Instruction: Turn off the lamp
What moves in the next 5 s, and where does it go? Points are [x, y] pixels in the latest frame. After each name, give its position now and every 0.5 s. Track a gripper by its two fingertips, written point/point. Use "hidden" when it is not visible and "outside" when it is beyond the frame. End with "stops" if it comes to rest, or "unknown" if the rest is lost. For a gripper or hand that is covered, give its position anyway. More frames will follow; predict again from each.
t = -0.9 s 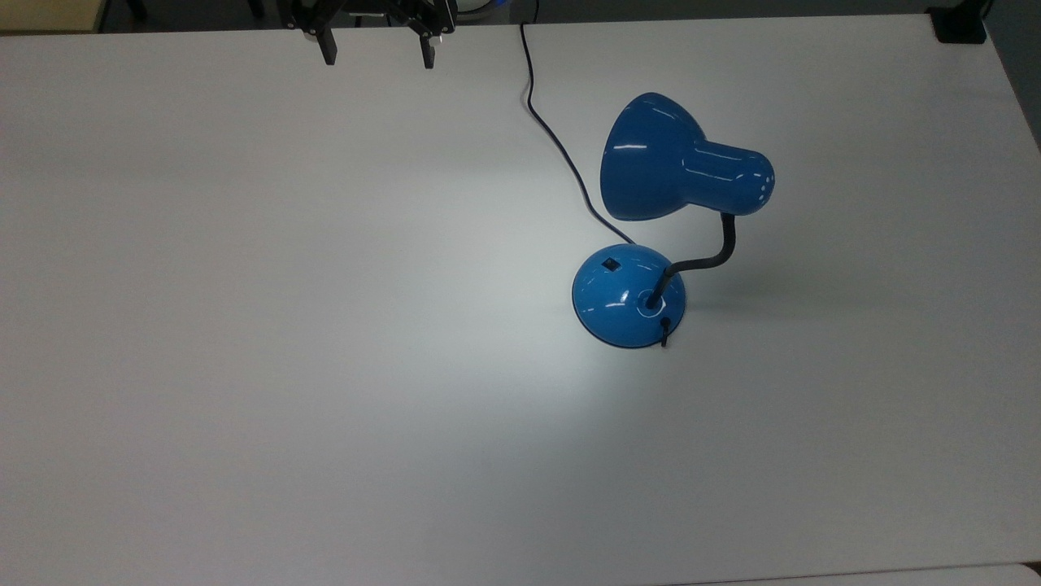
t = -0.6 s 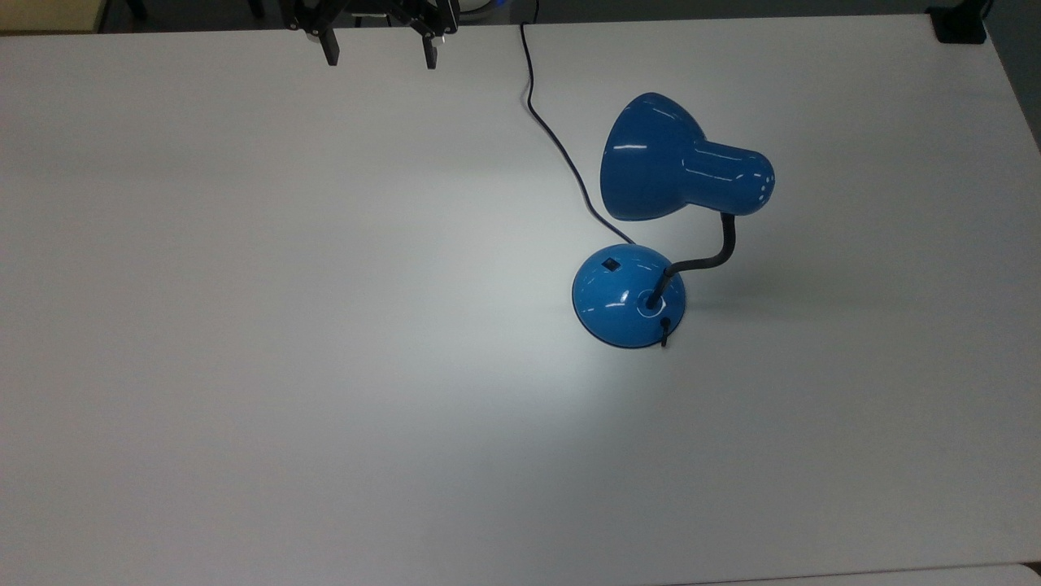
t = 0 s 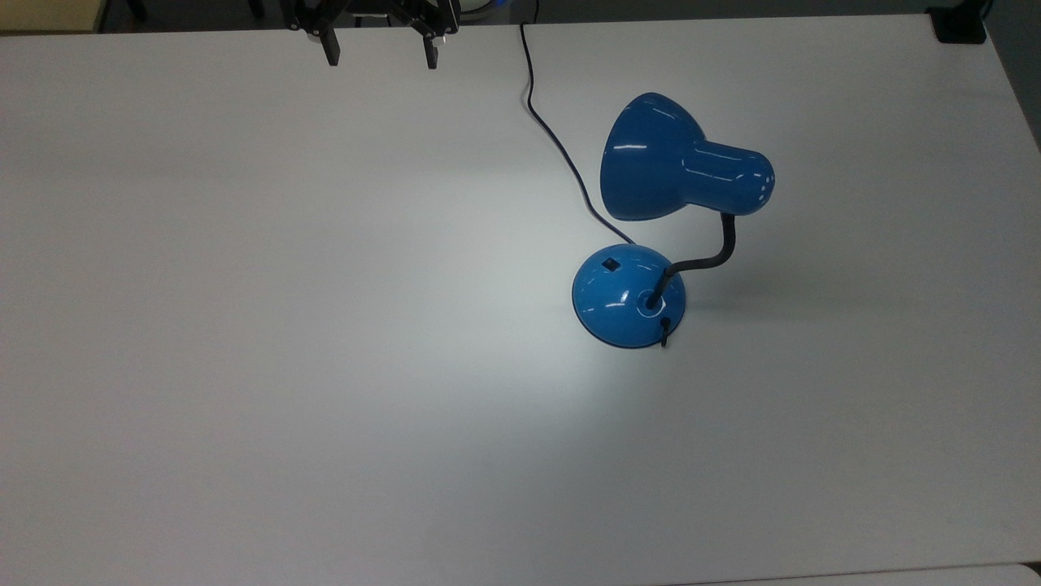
black robot gripper: [333, 63]/[433, 67] [337, 77]/[434, 60] [386, 100]/[459, 80] [495, 141]/[507, 138] [565, 206]/[570, 206] [586, 238]/[590, 238] [597, 260]/[602, 260] [598, 266]/[603, 266] stops

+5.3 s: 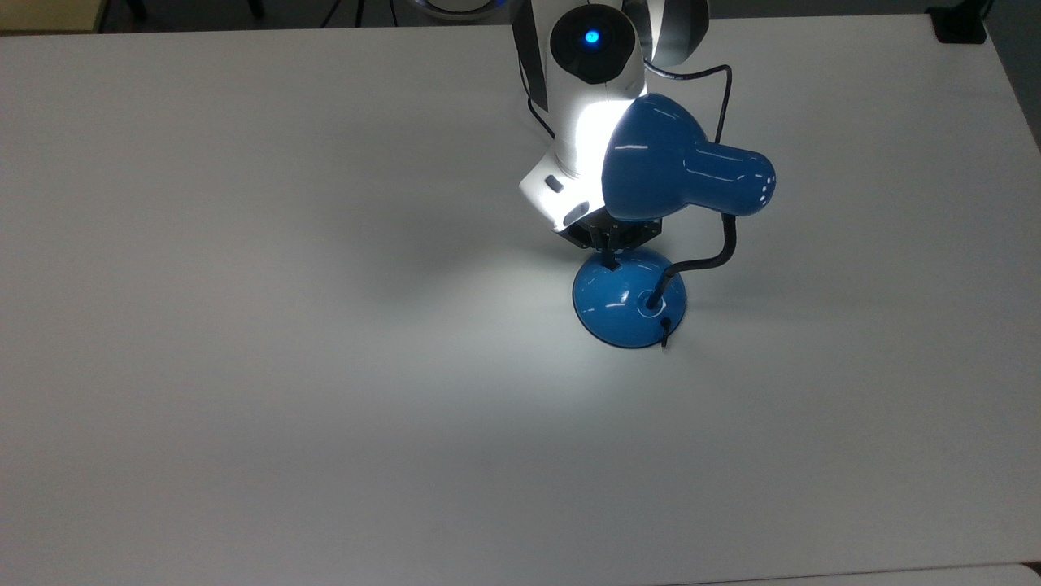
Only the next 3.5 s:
black robot gripper: [605, 264]/[610, 264] [605, 265]/[610, 265] [605, 265]/[610, 265] [601, 261]/[606, 261] [585, 241]/[589, 241] [542, 173]/[550, 173] [415, 57]/[477, 59] [327, 40]/[420, 44]

